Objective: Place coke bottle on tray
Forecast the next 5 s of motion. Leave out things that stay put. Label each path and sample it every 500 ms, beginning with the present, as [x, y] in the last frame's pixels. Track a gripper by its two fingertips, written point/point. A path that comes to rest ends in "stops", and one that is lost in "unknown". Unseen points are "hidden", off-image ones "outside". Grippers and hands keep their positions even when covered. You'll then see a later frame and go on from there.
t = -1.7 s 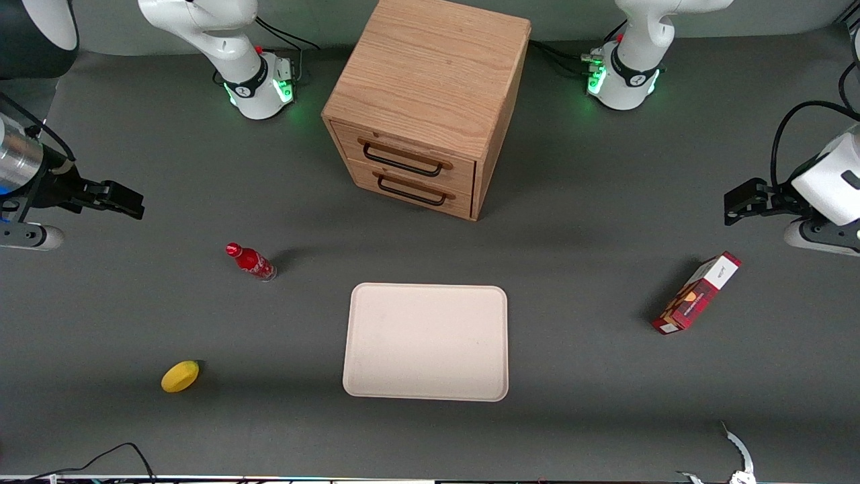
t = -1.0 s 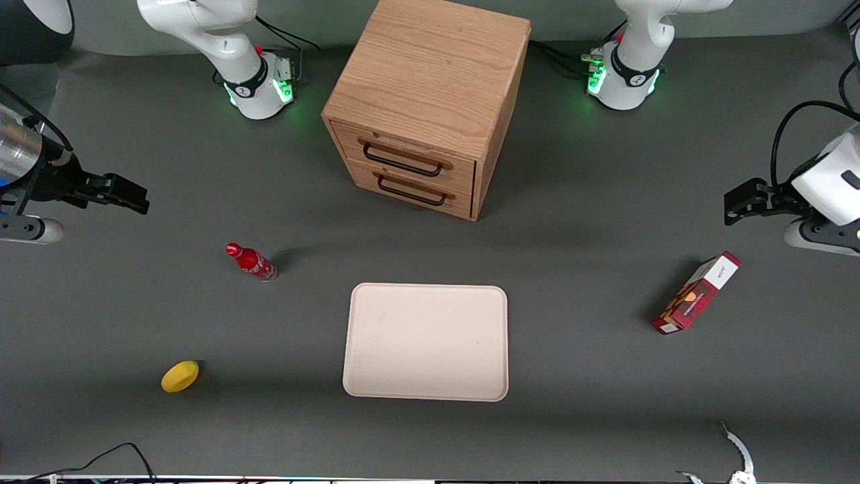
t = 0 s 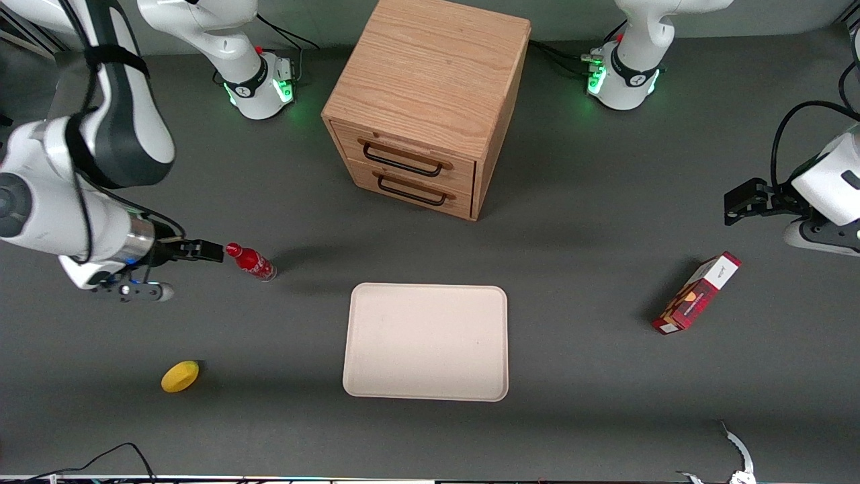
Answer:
gripper: [179, 256]/[221, 258] [211, 251]/[249, 250] [214, 246]/[250, 242] [223, 246]/[249, 243] [235, 245]/[236, 245] [221, 242]/[231, 241] [163, 227]/[206, 223] [90, 182]/[147, 176] [150, 235]/[198, 229] [197, 258]/[237, 253] [211, 255]/[248, 250]

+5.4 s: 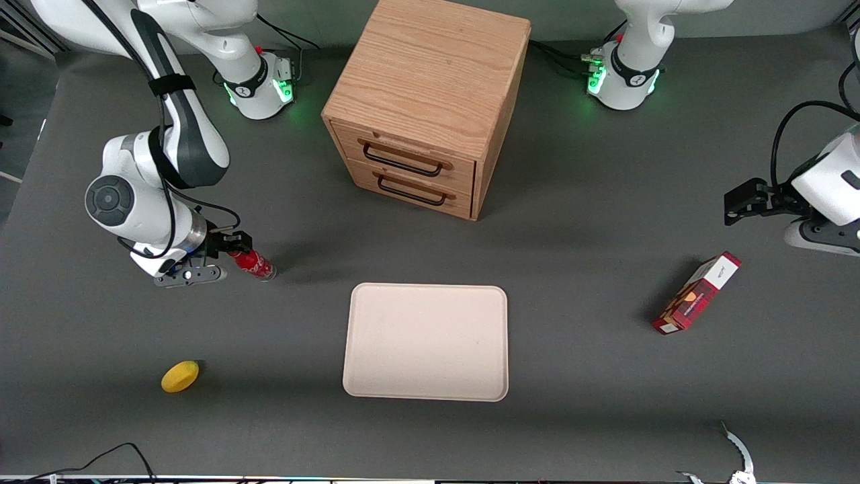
red coke bottle: [251, 262] [249, 262] [222, 247] [199, 236] [223, 256] [255, 281] [299, 313] [343, 345] [362, 358] stops
gripper: [217, 255]/[247, 251] [229, 254]/[241, 252] [222, 250]/[235, 248] [148, 208]/[165, 206] [133, 210]/[151, 208] [262, 277]/[278, 275] [316, 322]/[331, 320] [340, 340]/[354, 338] [347, 343]/[361, 342] [348, 342]/[362, 342] [338, 343]/[371, 342]

